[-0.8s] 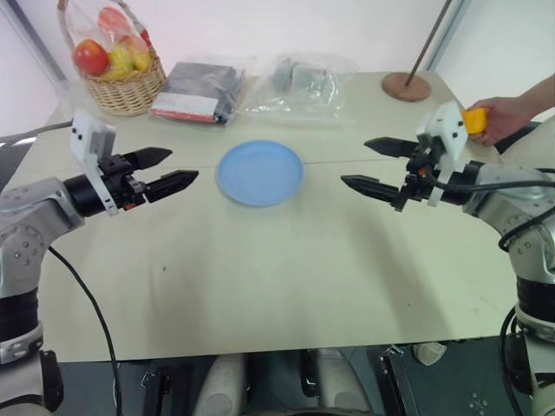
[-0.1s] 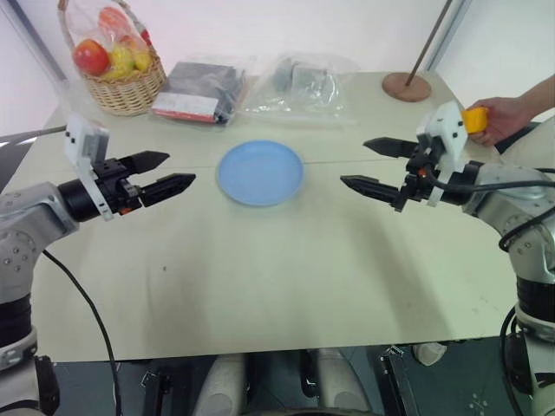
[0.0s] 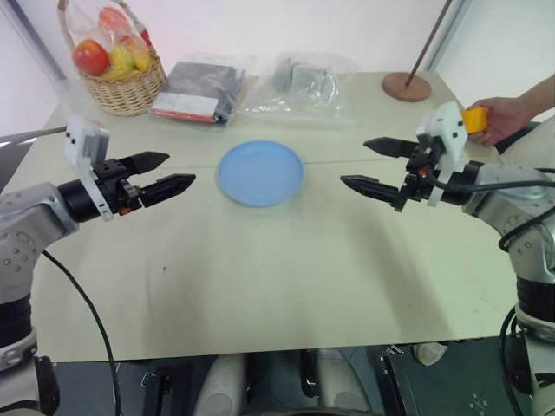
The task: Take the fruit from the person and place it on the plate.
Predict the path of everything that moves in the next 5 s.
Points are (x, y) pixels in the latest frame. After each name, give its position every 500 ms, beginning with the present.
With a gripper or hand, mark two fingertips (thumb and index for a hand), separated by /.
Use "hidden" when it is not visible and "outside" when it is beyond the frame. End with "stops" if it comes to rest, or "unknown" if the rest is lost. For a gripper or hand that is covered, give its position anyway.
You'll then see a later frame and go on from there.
yellow fruit chunk: (473, 120) (468, 119) (385, 96) (301, 70) (290, 65) (289, 66) (289, 65) (290, 64) (279, 85) (265, 111) (251, 152)
left gripper: (170, 155)/(196, 176) (170, 155)/(196, 176) (170, 155)/(196, 175) (174, 152)/(201, 172) (179, 152)/(206, 173) (179, 152)/(206, 173) (179, 152)/(206, 172) (178, 152)/(206, 172) (175, 156)/(203, 176) (172, 161)/(199, 182) (171, 167)/(197, 188)
right gripper: (363, 143)/(340, 178) (363, 142)/(339, 176) (368, 138)/(343, 171) (365, 116)/(333, 141) (339, 92)/(298, 118) (315, 70)/(279, 85) (303, 69)/(268, 83) (300, 66)/(268, 79) (290, 84)/(262, 96) (278, 108)/(255, 119) (263, 148)/(245, 158)
person's hand: (467, 109)/(469, 136) (463, 107)/(467, 135) (395, 86)/(372, 94) (319, 62)/(279, 76) (310, 53)/(264, 72) (309, 52)/(262, 72) (309, 50)/(261, 71) (310, 49)/(262, 71) (358, 76)/(328, 96) (418, 110)/(411, 126) (449, 134)/(457, 149)

